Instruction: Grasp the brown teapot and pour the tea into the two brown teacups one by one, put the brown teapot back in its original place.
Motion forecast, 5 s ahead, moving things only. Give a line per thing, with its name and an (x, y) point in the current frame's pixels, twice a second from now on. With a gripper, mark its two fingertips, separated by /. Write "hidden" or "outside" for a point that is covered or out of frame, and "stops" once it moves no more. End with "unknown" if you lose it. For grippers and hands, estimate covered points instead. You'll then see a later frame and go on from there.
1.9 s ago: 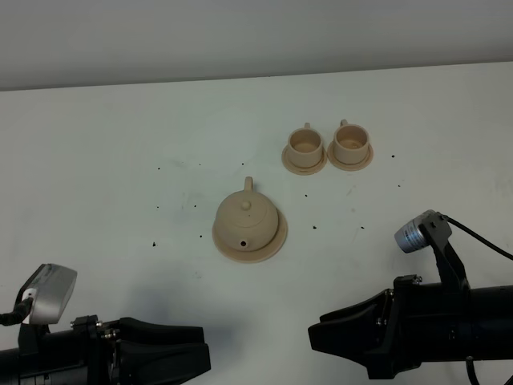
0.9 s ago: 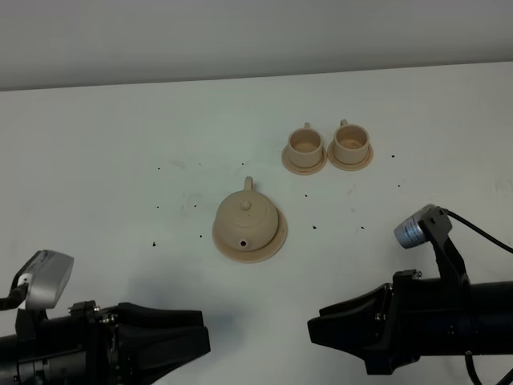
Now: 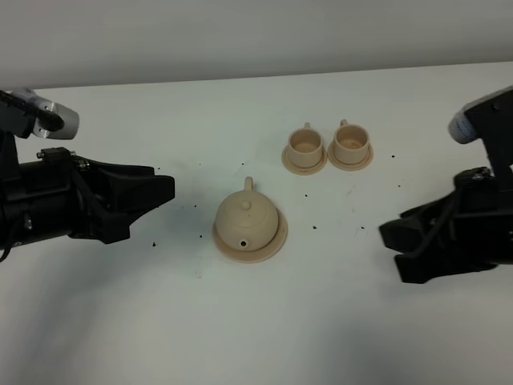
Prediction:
left gripper: (174, 188)/(154, 176) (168, 186)/(147, 174) (168, 187)/(147, 174) (168, 188)/(147, 175) (166, 188)/(145, 174) (155, 177)/(132, 165) (151, 158)/(127, 149) (242, 128)/(223, 117) (273, 128)/(251, 126) (265, 169)/(246, 164) (264, 182)/(249, 178)

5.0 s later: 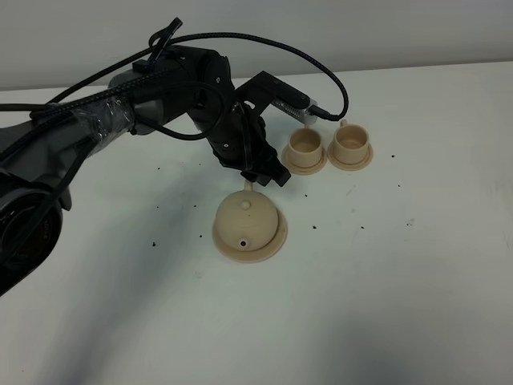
brown teapot: (247, 219) (247, 219) (245, 218) (241, 219) (239, 224) (237, 235) (237, 240) stops
large brown saucer: (249, 230) (250, 230) (248, 228) (245, 229) (243, 234) (242, 244) (242, 249) stops
left gripper: (265, 183)/(249, 179) (259, 182)/(244, 177) (250, 184)/(235, 178) (241, 186)/(224, 180) (230, 194)/(208, 187) (218, 210)/(195, 204) (212, 220)/(188, 212) (209, 214)/(187, 204) (209, 206)/(197, 191) (210, 198)/(207, 178) (205, 202)/(209, 178)

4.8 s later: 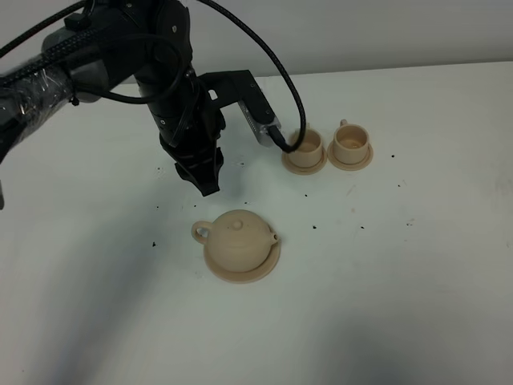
left gripper: (211, 193)/(213, 170) (197, 216)/(203, 190) (183, 238)/(192, 211) (183, 241)/(195, 215) (187, 242)/(200, 217) (192, 245)/(205, 221) (191, 249)/(206, 223) (190, 248)/(202, 230) (189, 249)/(200, 236) (189, 251)/(199, 240) (189, 253)/(198, 243)

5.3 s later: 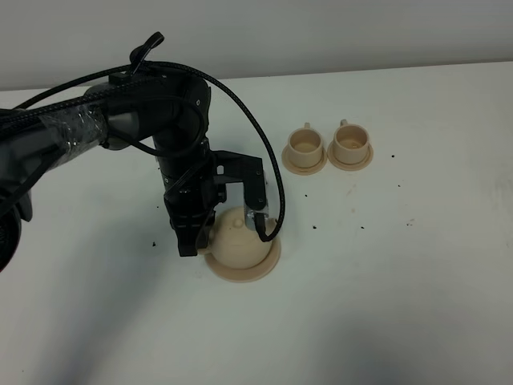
left gripper: (188, 254)/(198, 245) (190, 256)/(205, 232) (194, 252)/(207, 227) (200, 253)/(209, 228) (204, 254)/(207, 235) (204, 254)/(204, 240) (204, 253)/(204, 239) (204, 251)/(204, 238) (201, 254)/(202, 241) (203, 258)/(208, 236) (204, 258)/(208, 238)

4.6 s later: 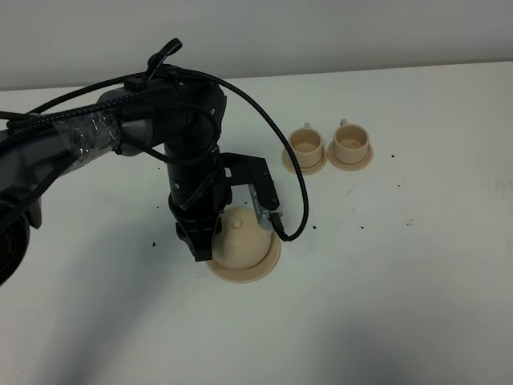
brown teapot: (239, 238) (239, 238) (240, 237) (244, 232) (248, 215) (257, 180) (267, 146) (274, 115) (269, 108) (258, 106) (265, 108)
left gripper: (204, 259)/(210, 234) (204, 258)/(207, 239) (204, 256)/(205, 242) (204, 248)/(205, 235) (207, 235)/(209, 221) (218, 203)/(219, 190) (230, 171)/(230, 159) (239, 143)/(239, 131) (231, 137)/(232, 125) (217, 133)/(220, 122) (220, 134)/(224, 122)

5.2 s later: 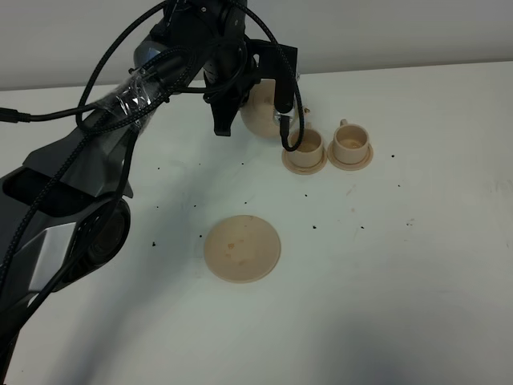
brown teapot: (269, 109) (267, 115) (264, 121) (264, 121) (266, 120) (266, 119) (263, 118) stops
left gripper: (222, 135)/(227, 123) (218, 137)/(223, 125) (213, 141)/(219, 128) (214, 140)/(219, 128) (217, 139)/(222, 127) (215, 138)/(222, 126) (212, 135)/(219, 123) stops

